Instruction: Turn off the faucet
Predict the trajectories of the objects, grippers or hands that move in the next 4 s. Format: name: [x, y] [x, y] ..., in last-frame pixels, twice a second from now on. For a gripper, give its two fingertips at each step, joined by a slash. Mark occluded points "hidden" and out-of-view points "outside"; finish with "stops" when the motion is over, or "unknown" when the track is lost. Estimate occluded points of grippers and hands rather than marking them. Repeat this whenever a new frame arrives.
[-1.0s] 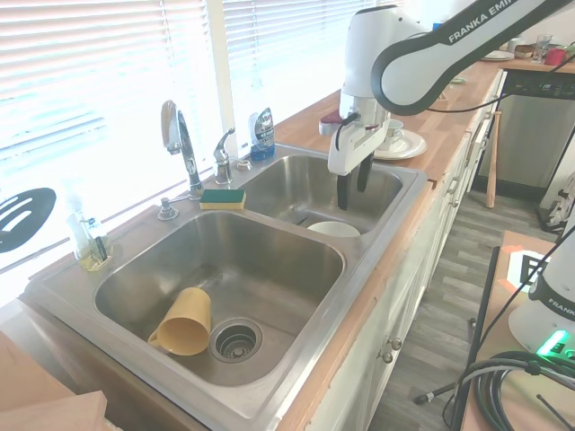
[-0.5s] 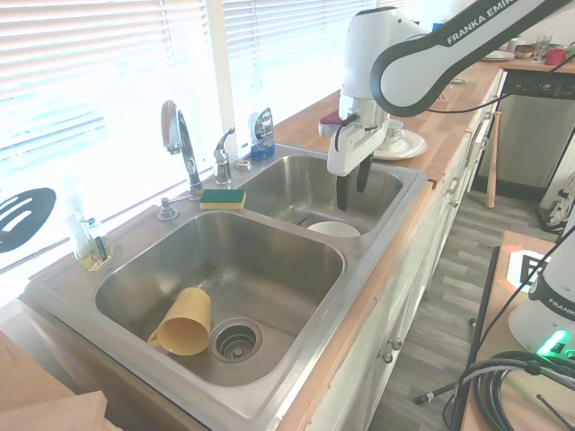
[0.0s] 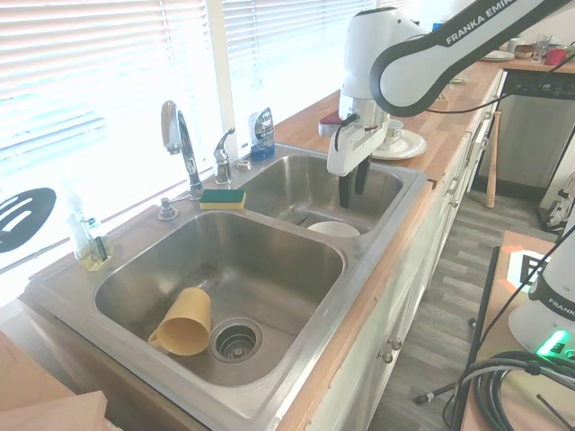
robot gripper: [345, 207]/[358, 195] [325, 195]/[333, 188] [305, 182]/[307, 181] [258, 149]/[260, 148] [231, 123]/[233, 122] [230, 130]/[232, 129] [229, 134]/[231, 133] [236, 146]/[237, 145] [254, 146]/[256, 145]

